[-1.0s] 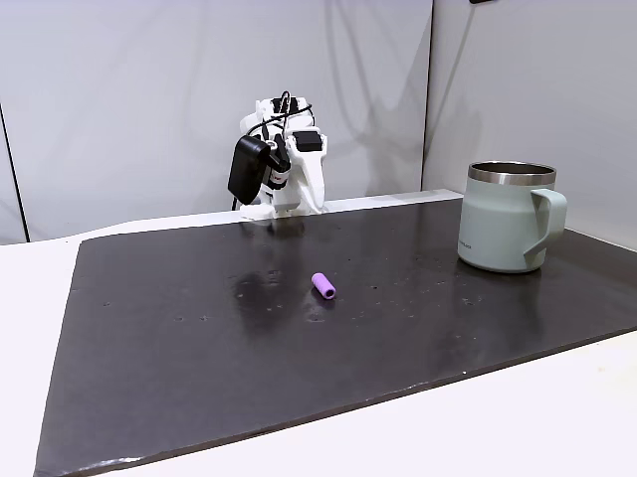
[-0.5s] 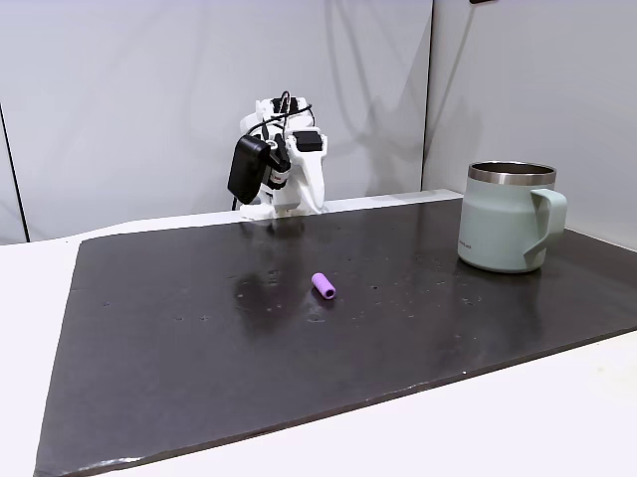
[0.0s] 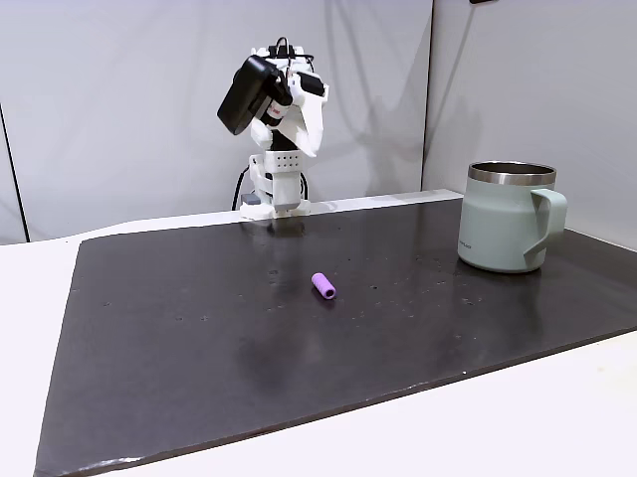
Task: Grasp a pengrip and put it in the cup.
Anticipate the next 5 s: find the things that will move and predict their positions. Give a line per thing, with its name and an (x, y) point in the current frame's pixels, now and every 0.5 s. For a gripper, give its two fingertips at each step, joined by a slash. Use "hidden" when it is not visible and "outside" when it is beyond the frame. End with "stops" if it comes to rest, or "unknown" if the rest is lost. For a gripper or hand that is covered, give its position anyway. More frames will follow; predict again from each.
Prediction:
purple pen grip: (323, 286) (323, 286) (323, 286) (323, 286) (322, 286) (324, 268) (334, 223) (344, 178) (387, 150) (451, 132) (515, 115)
white robot gripper: (312, 156)/(316, 152) (309, 116)/(317, 109) (304, 157)/(349, 146) (290, 219)/(343, 211) (282, 269)/(337, 265) (289, 277)/(338, 273) (311, 230)/(345, 226) (333, 183)/(353, 178) (381, 155)/(394, 149) (445, 139)/(458, 133) (509, 123)/(522, 117)

